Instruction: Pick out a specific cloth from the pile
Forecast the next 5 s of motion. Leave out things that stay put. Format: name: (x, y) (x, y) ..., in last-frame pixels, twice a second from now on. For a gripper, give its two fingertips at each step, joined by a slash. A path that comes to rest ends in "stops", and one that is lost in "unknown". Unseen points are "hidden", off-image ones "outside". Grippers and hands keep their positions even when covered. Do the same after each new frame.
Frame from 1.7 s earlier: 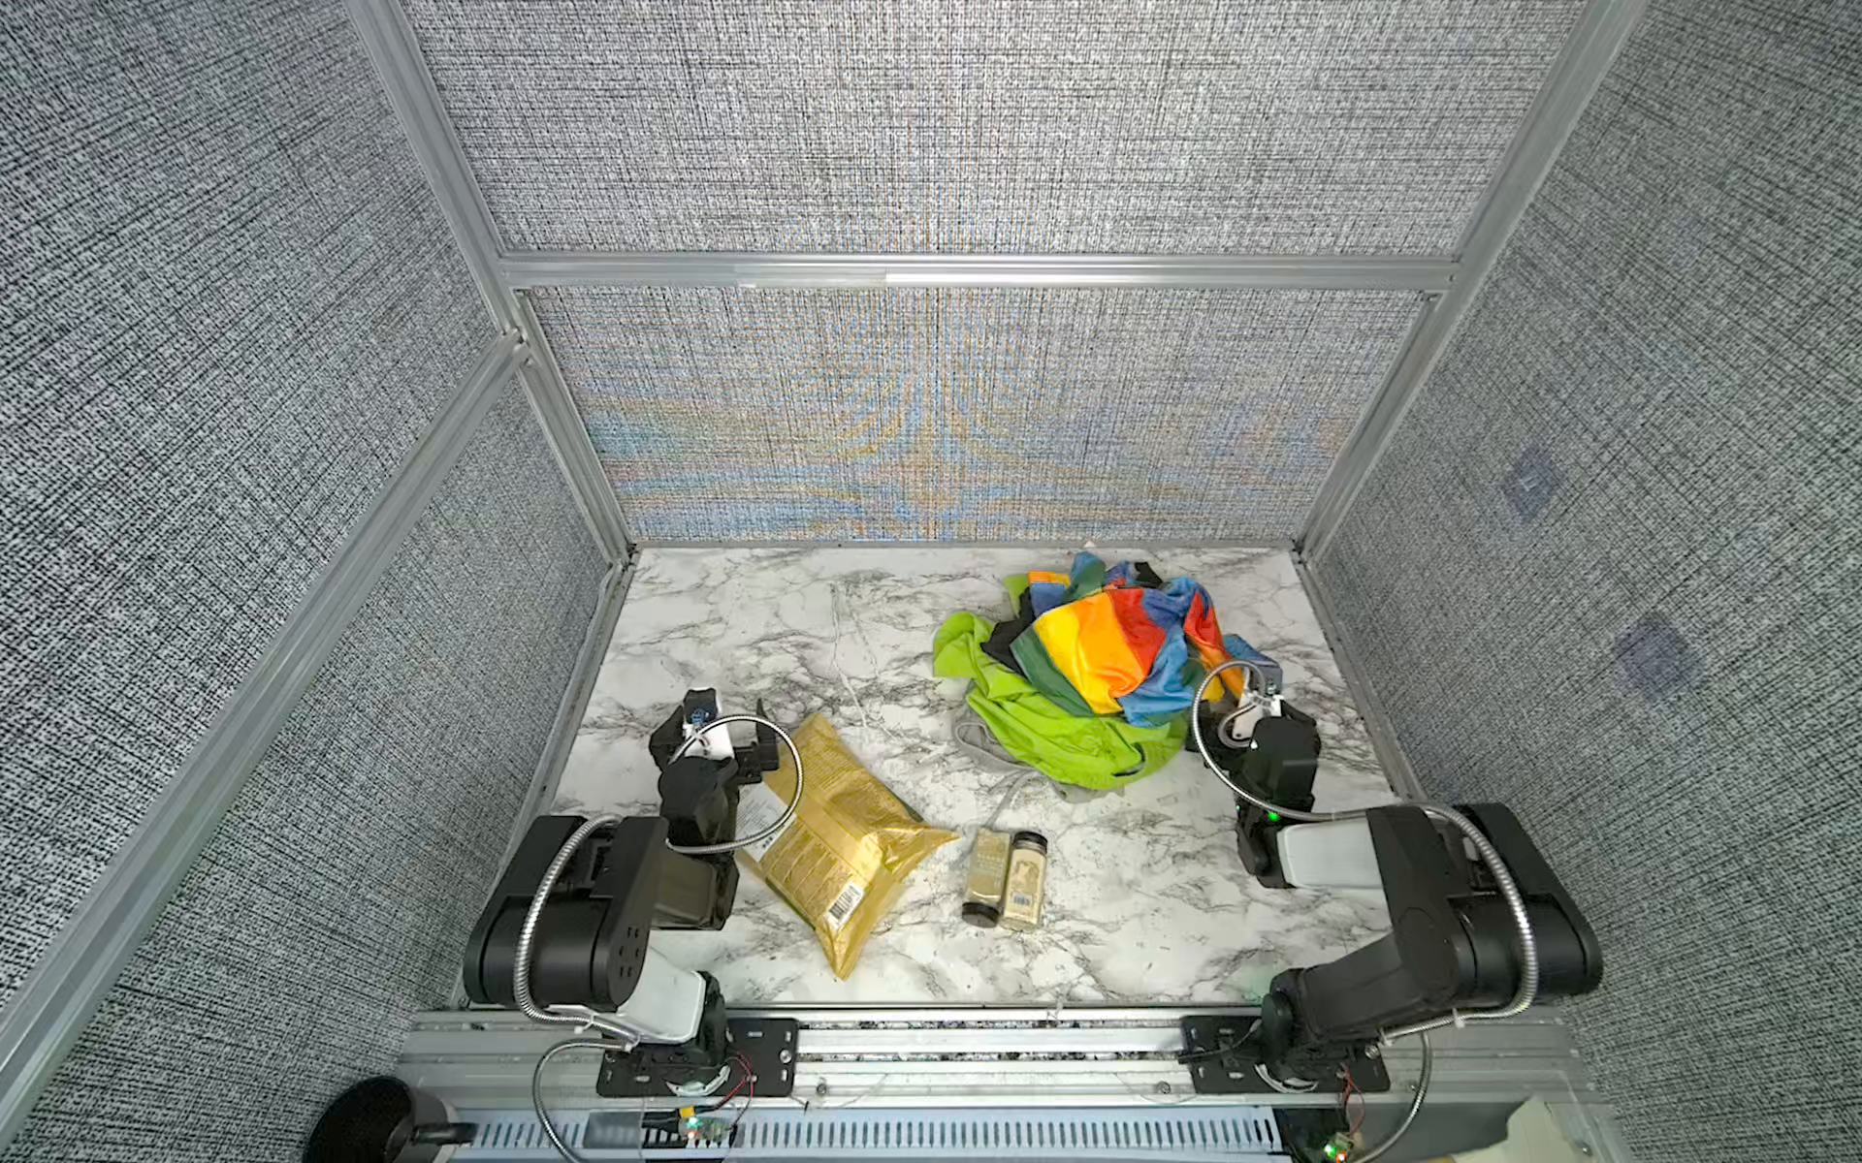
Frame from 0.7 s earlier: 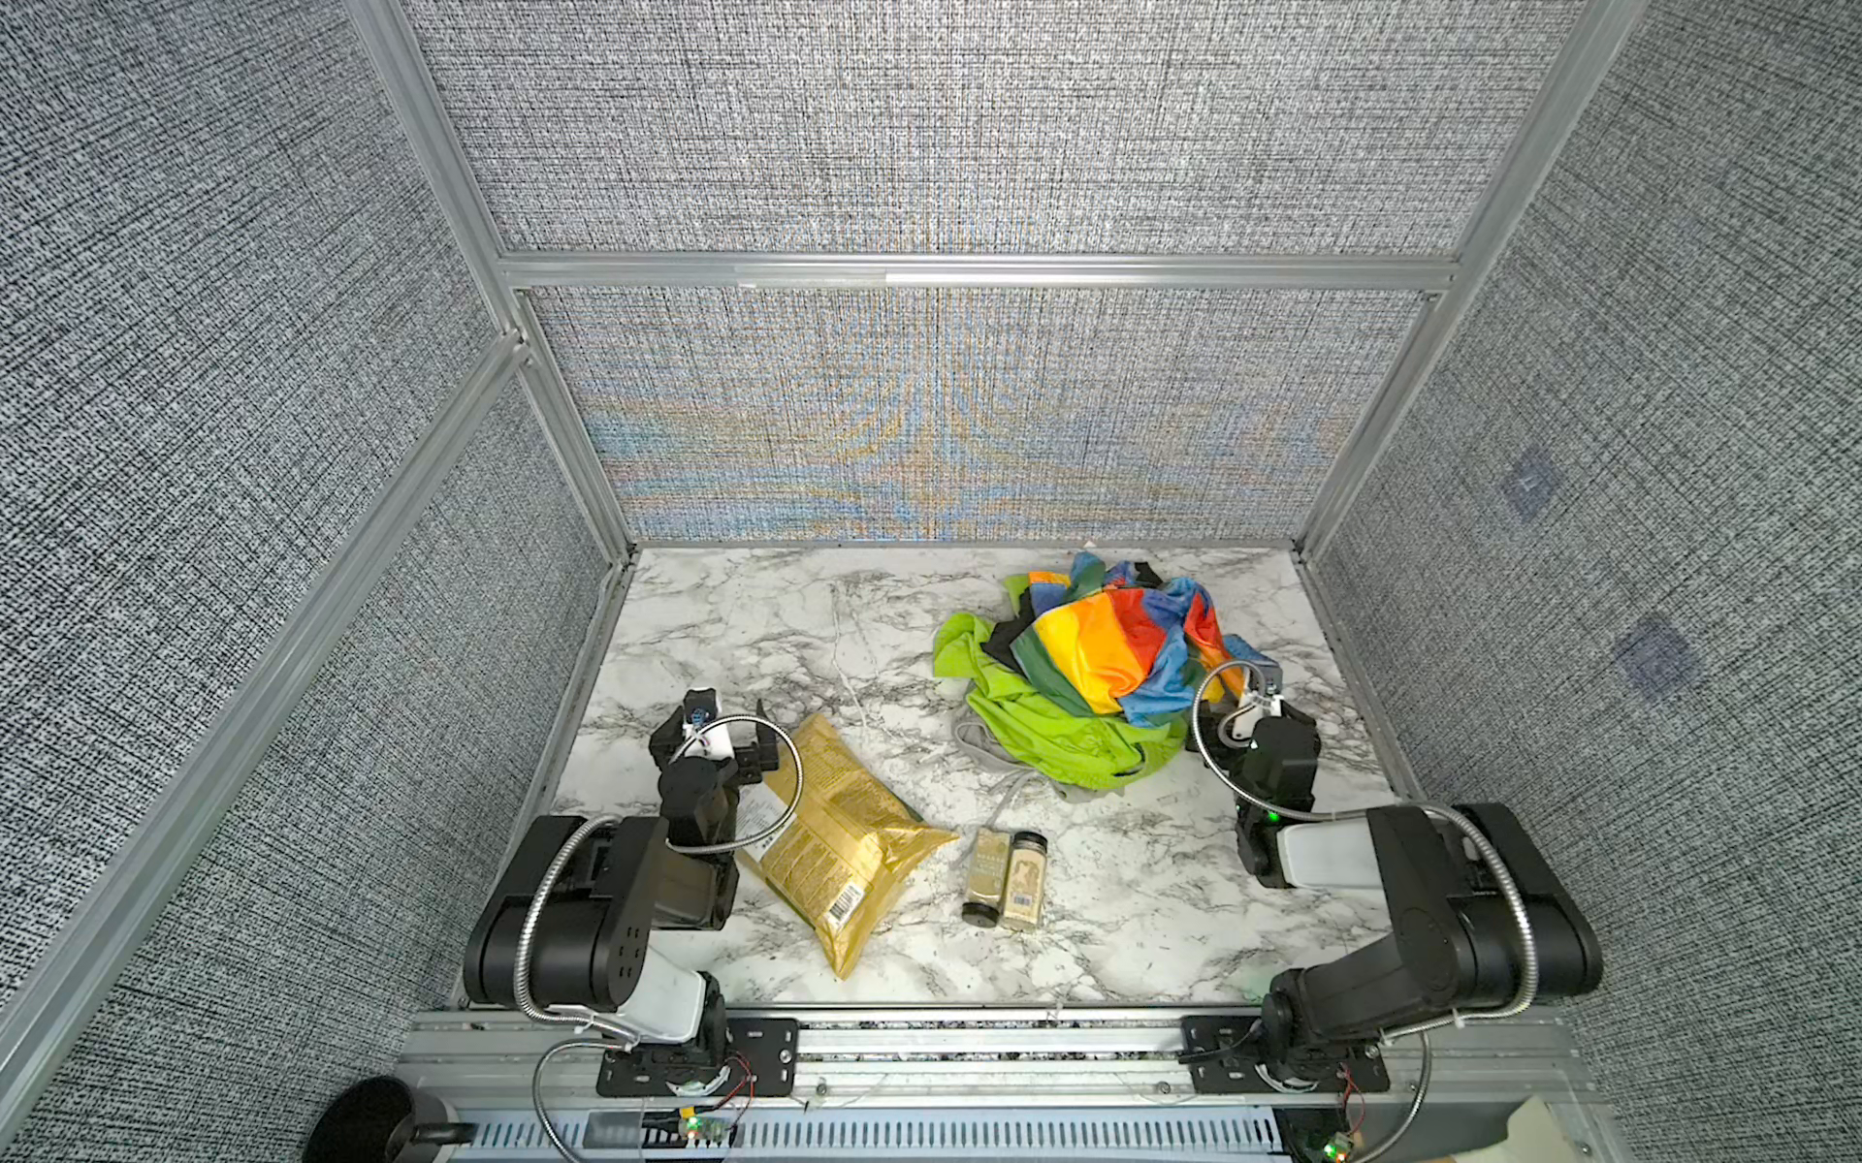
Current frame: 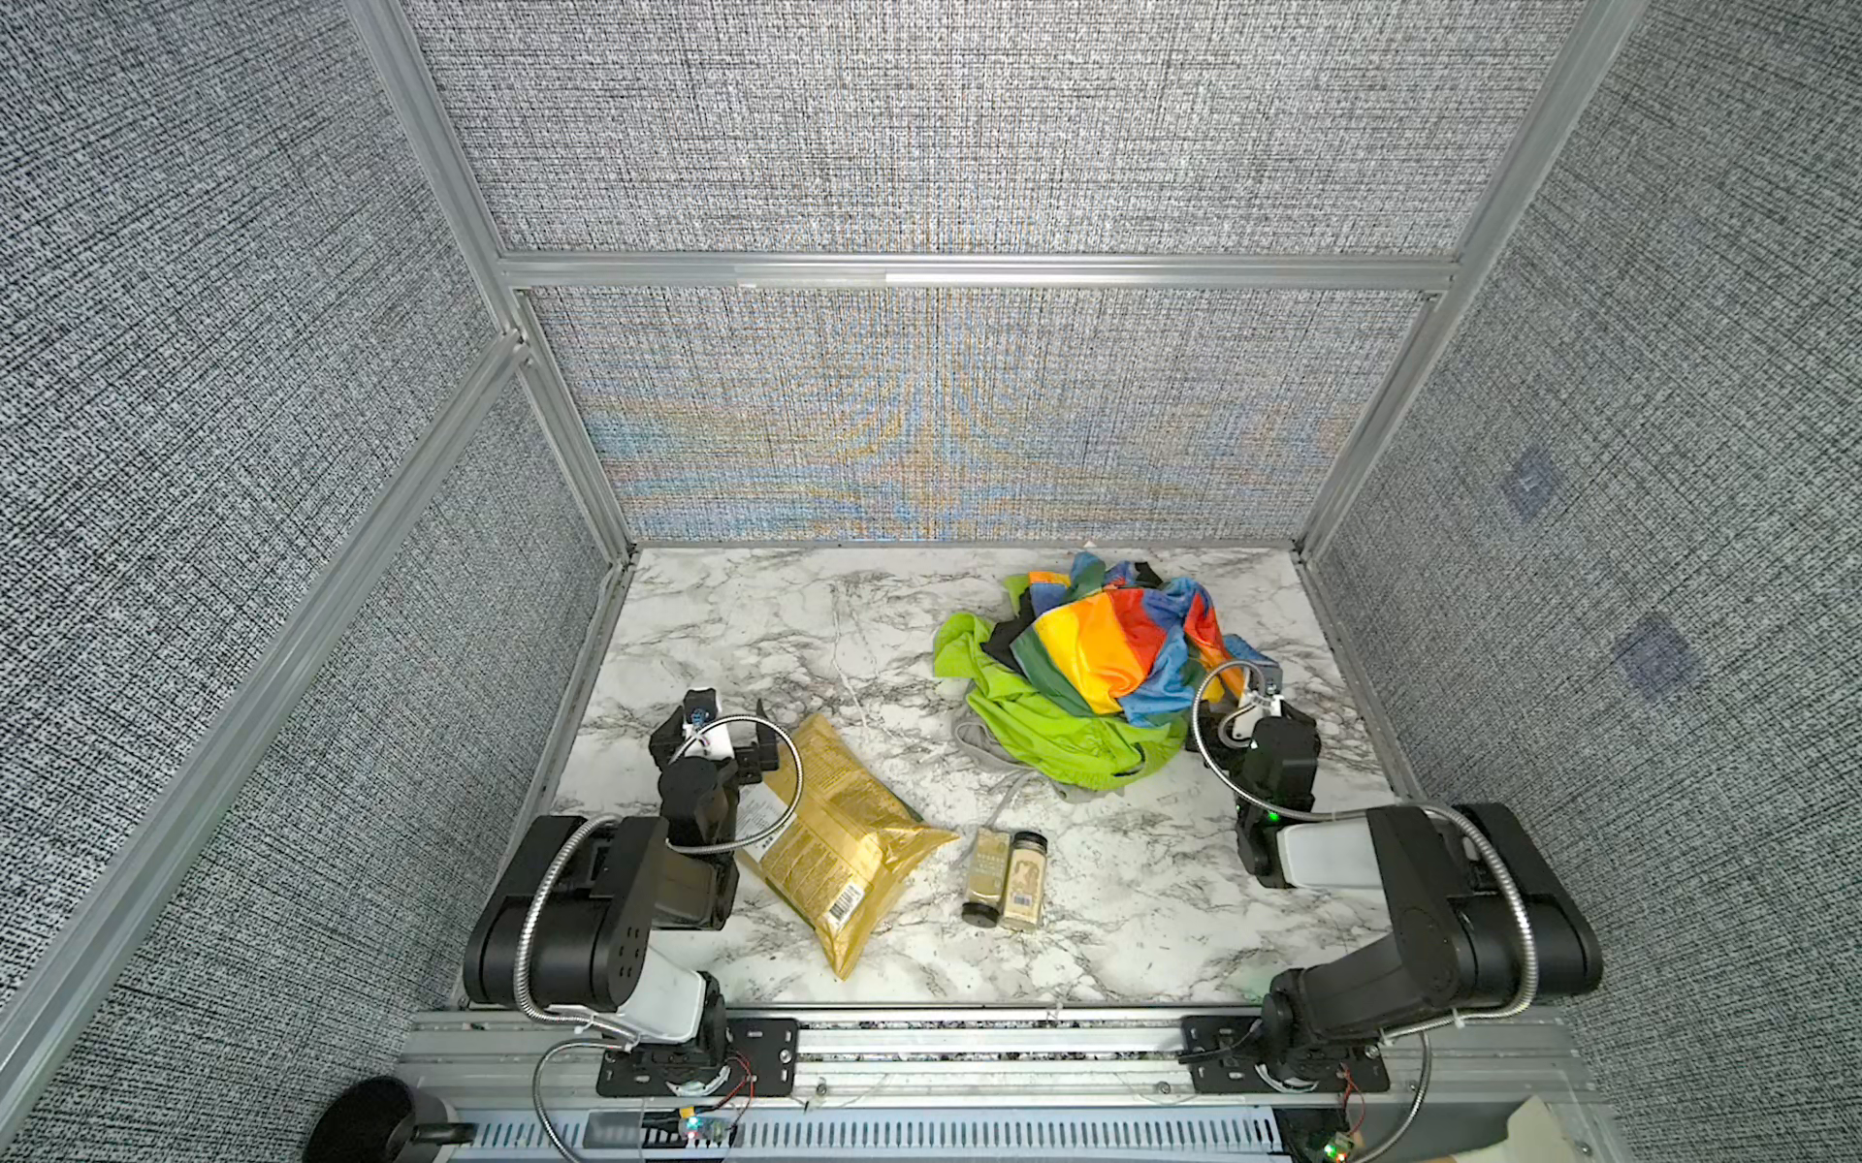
robot's left gripper: (684, 710)/(760, 705) (682, 720)/(758, 714) (678, 715)/(755, 708) (663, 665)/(745, 653) (740, 552)/(820, 558) (815, 644)/(876, 669) stops
robot's right gripper: (1202, 698)/(1278, 706) (1206, 705)/(1282, 714) (1215, 704)/(1293, 716) (1236, 664)/(1318, 682) (1144, 660)/(1223, 660) (1050, 676)/(1122, 666) (969, 685)/(1006, 678) (952, 715)/(976, 712) (948, 735)/(966, 731) (952, 746)/(962, 744) (960, 717)/(964, 716)

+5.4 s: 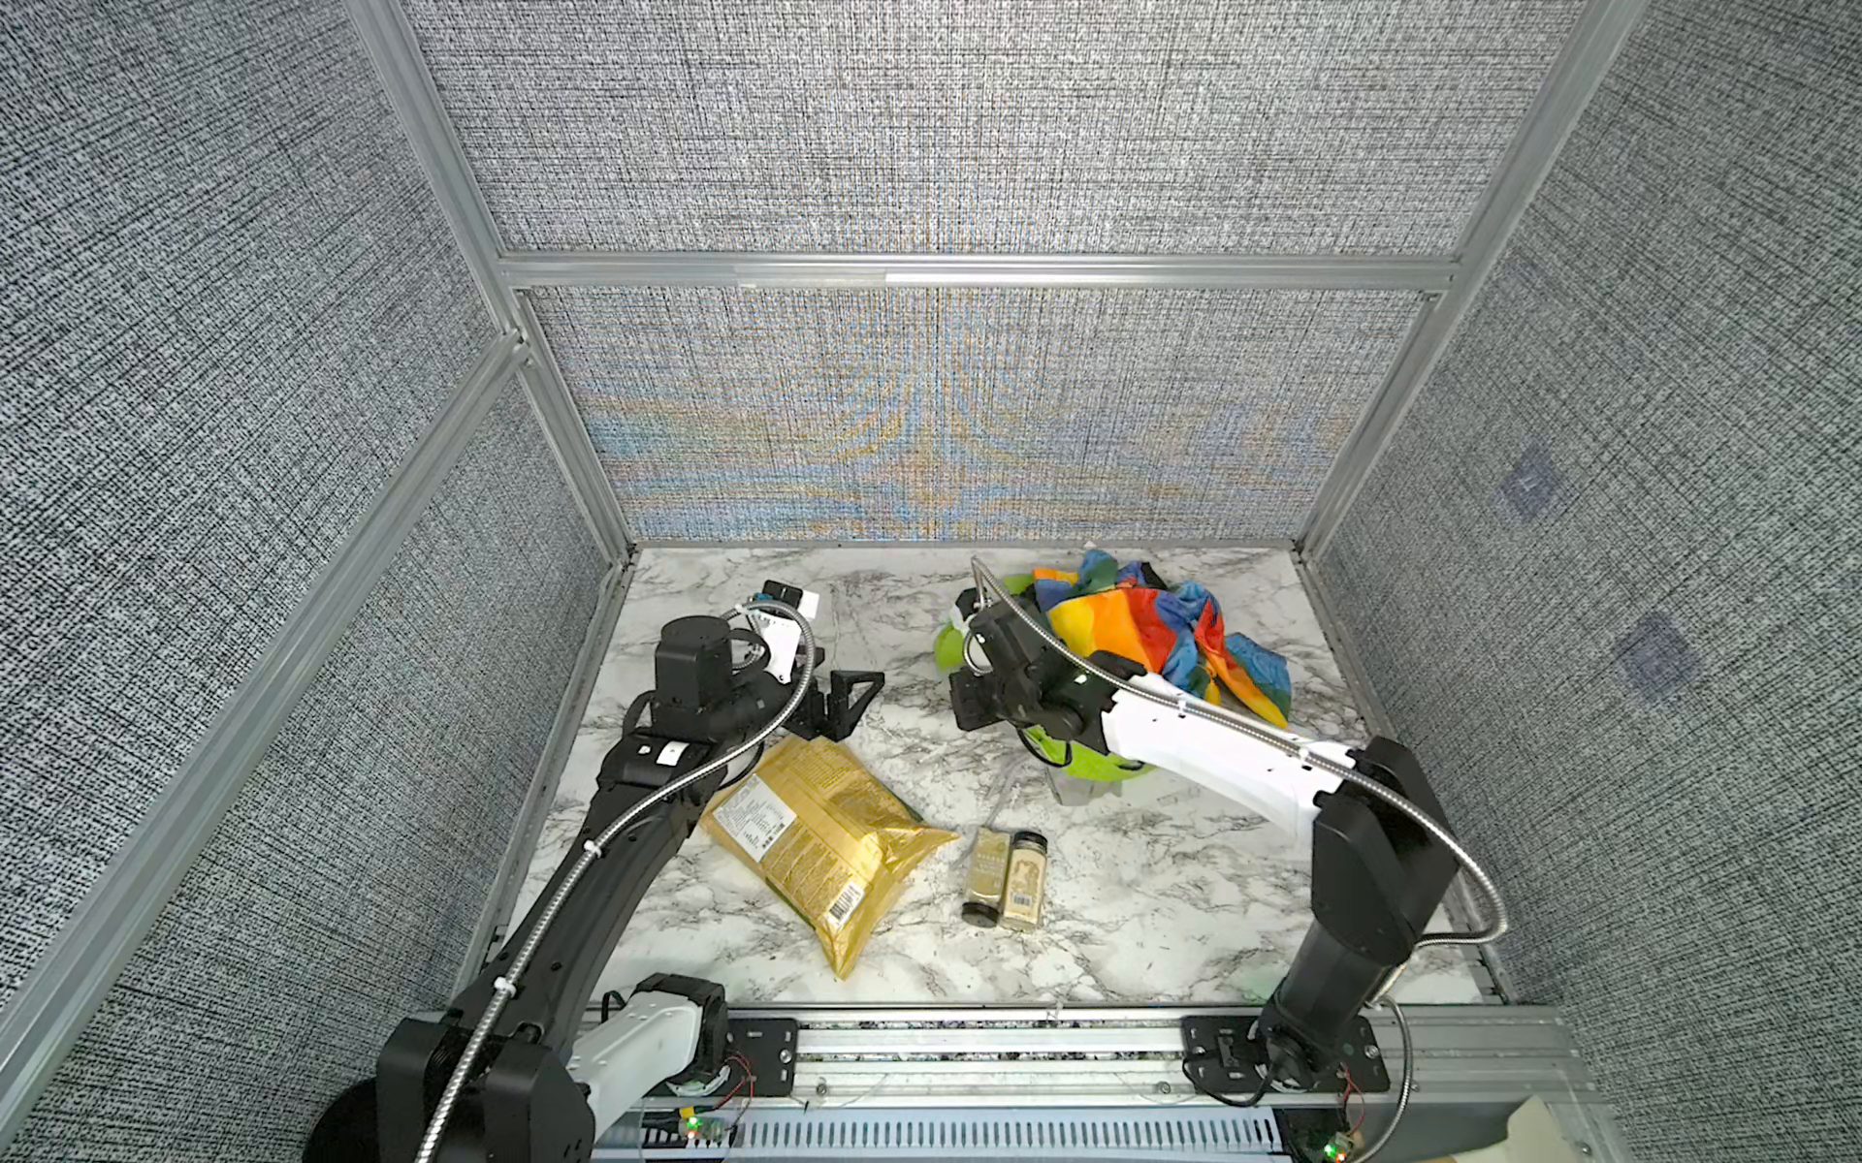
grey cloth: (1050, 739) (1047, 741) (1041, 740) (1031, 715) (1027, 687) (1028, 653) (1043, 615) (1048, 578) (1031, 542) (1032, 503) (1045, 480)
lime green cloth: (1050, 701) (1056, 704) (1066, 704) (1076, 701) (1083, 694) (1087, 687) (1091, 680) (1089, 681) (1080, 695) (1074, 706) (1074, 713)
rainbow striped cloth: (1152, 640) (1161, 643) (1170, 643) (1176, 645) (1179, 645) (1184, 646) (1195, 648) stops
black cloth: (1062, 619) hidden hidden hidden hidden (1100, 620) (1110, 624) (1111, 633) (1100, 651) stops
robot's left gripper: (824, 654)/(882, 679) (826, 656)/(883, 682) (836, 655)/(889, 686) (839, 657)/(891, 688) (840, 657)/(891, 689) (842, 658)/(892, 691) (844, 659)/(894, 691) (845, 660)/(894, 691) (847, 660)/(894, 691) (885, 667)/(922, 698) (970, 618)/(1022, 666)
robot's right gripper: (953, 689)/(958, 688) (956, 661)/(961, 660) (970, 625)/(975, 624) (987, 572)/(992, 571) (993, 527)/(999, 526) (1010, 459)/(1016, 458) (1054, 410)/(1060, 409) (1069, 349)/(1074, 349) (1034, 310)/(1038, 310) (1067, 239)/(1068, 239) (1073, 234)/(1073, 234)

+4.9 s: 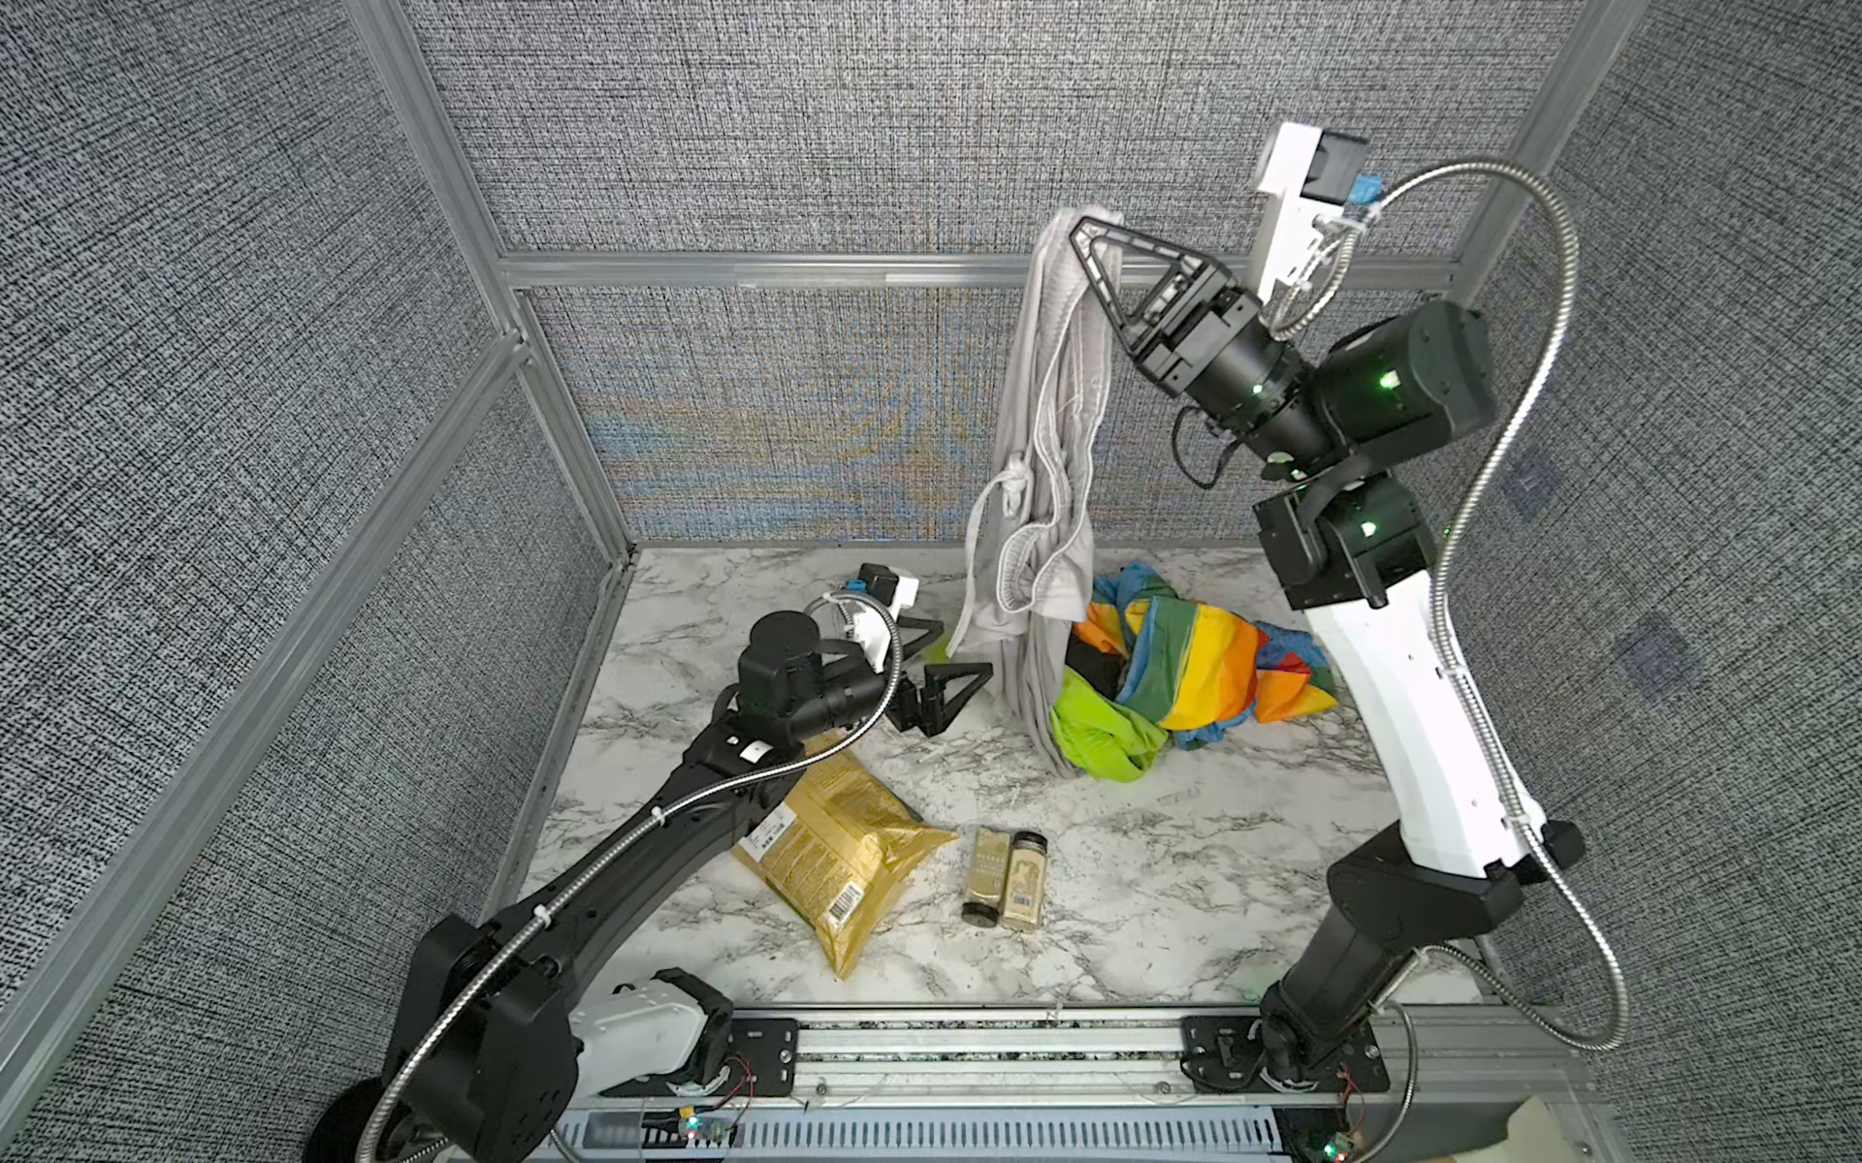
grey cloth: (1044, 480) (1047, 480) (1041, 502) (1017, 553) (954, 605) (930, 622) (893, 606) (856, 573) (835, 526) (748, 488) (666, 486)
lime green cloth: (1074, 712) (1074, 715) (1074, 717) (1061, 719) (1023, 730) (1012, 733) (991, 733) (962, 726) (953, 721) (936, 724) (928, 724)
rainbow striped cloth: (1205, 657) (1205, 657) (1205, 657) (1194, 663) (1161, 679) (1148, 676) (1125, 683) stops
black cloth: (1094, 663) (1094, 666) (1088, 666) (1073, 669) (1044, 680) (1020, 663) (989, 662) (968, 661) (965, 660) (950, 666) (943, 669)
robot's left gripper: (944, 629)/(992, 671) (1028, 643)/(1090, 690) (1033, 625)/(1047, 630) (956, 595)/(961, 596) (905, 533)/(911, 534) (893, 549)/(899, 551) (842, 513)/(848, 514) (806, 447)/(813, 448) (780, 379)/(787, 379) (670, 299)/(677, 298) (520, 256)/(527, 254)
robot's right gripper: (1080, 225)/(1080, 225) (1072, 233)/(1072, 234) (1080, 263)/(1081, 263) (1140, 419)/(1144, 420) (1060, 596)/(1074, 598) (1063, 667)/(1129, 661) (1083, 693)/(1148, 674) (1078, 702)/(1137, 678) (1082, 704)/(1143, 682) stops

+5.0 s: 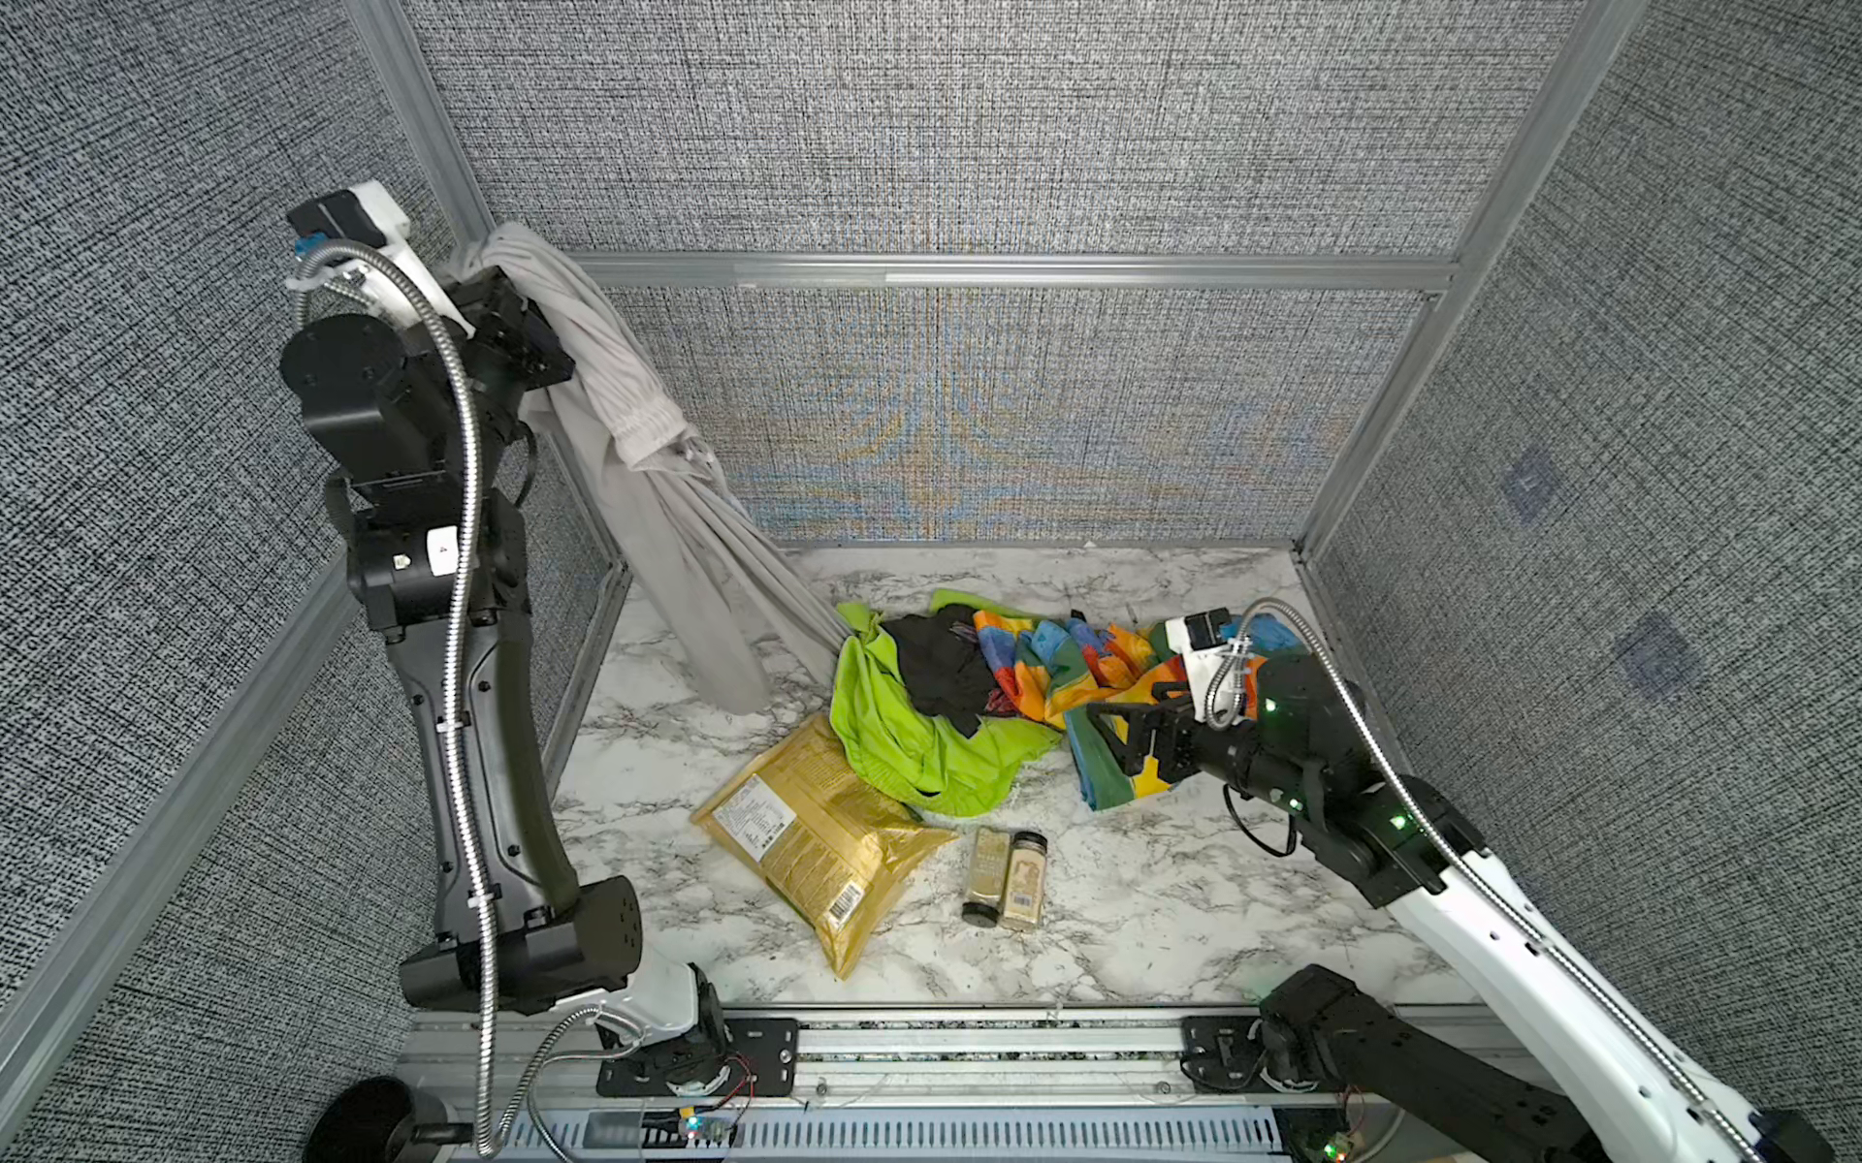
grey cloth: (666, 486) (582, 488) (576, 547) (678, 613) (688, 675) (694, 677) (691, 645) (689, 590) (685, 602) (688, 666) (693, 690)
lime green cloth: (928, 724) (925, 721) (925, 721) (925, 721) (927, 719) (981, 706) (999, 704) stops
rainbow striped cloth: (1120, 686) (1120, 686) (1140, 680) (1143, 680) (1149, 675) (1188, 660) (1203, 657) stops
black cloth: (943, 669) (937, 669) (937, 669) (937, 669) (947, 664) (1001, 651) (1019, 648) stops
robot's left gripper: (520, 256)/(527, 254) (414, 207)/(421, 203) (504, 272)/(510, 270) (634, 471)/(639, 470) (686, 578)/(691, 576) (694, 579)/(699, 578) (690, 545)/(695, 543) (640, 361)/(645, 359) (632, 486)/(638, 484) (665, 599)/(674, 594) (682, 654)/(713, 634)
robot's right gripper: (1088, 709)/(1151, 691) (1088, 712)/(1151, 695) (999, 725)/(1056, 708) (874, 710)/(926, 688) (906, 741)/(923, 733) (1007, 736)/(1017, 732) (1002, 719)/(1038, 709) (994, 697)/(1062, 678) (1006, 715)/(1073, 693) (1014, 726)/(1080, 703) (1040, 721)/(1111, 700)

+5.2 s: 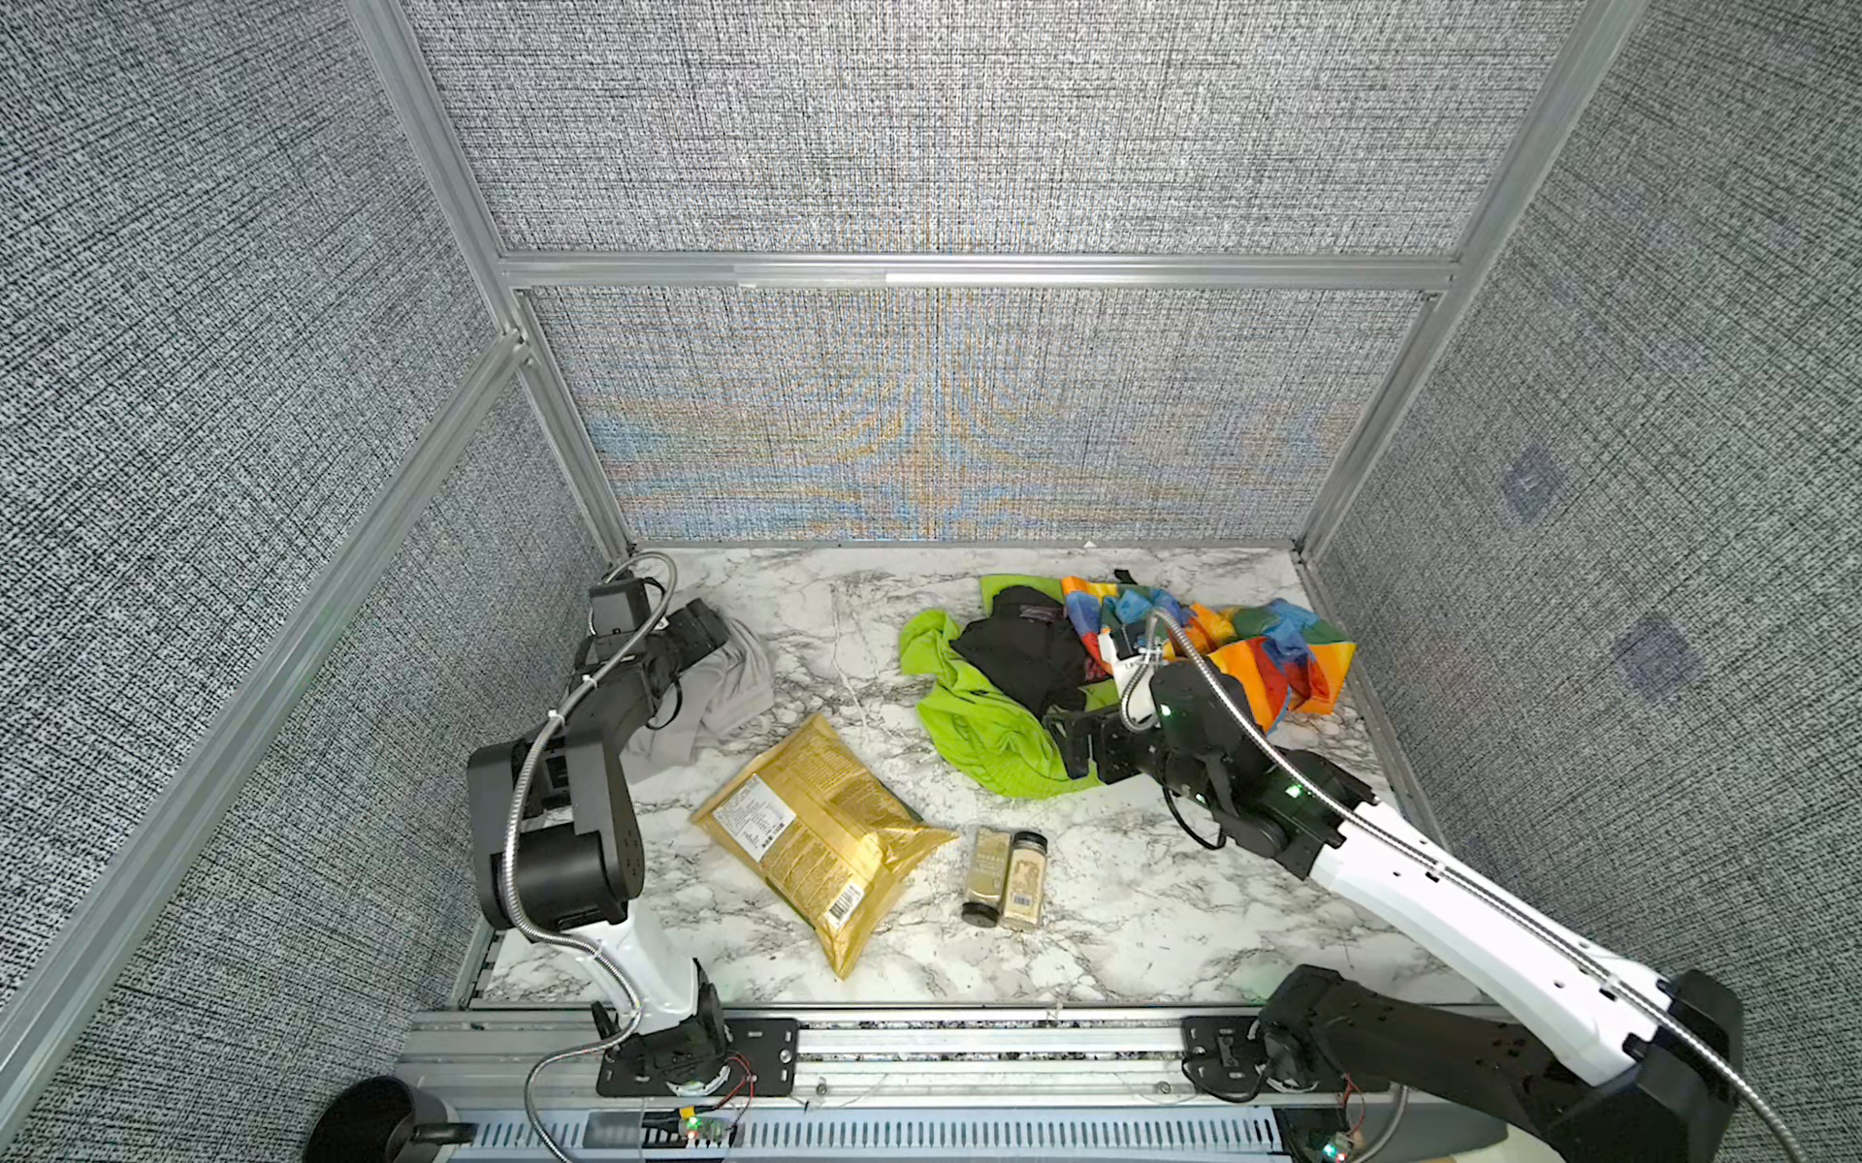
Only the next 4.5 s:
robot's left gripper: (669, 649)/(717, 617) (648, 638)/(713, 607) (662, 691)/(724, 656) (666, 718)/(723, 679) (667, 719)/(740, 703) (688, 727)/(762, 723) stops
robot's right gripper: (1048, 720)/(1119, 698) (1059, 716)/(1133, 694) (1095, 718)/(1174, 706) (1130, 748)/(1208, 744) (1179, 722)/(1258, 729) (1198, 702)/(1277, 711) (1207, 705)/(1285, 715) (1216, 699)/(1294, 712) (1204, 699)/(1279, 707) (1196, 707)/(1271, 712)

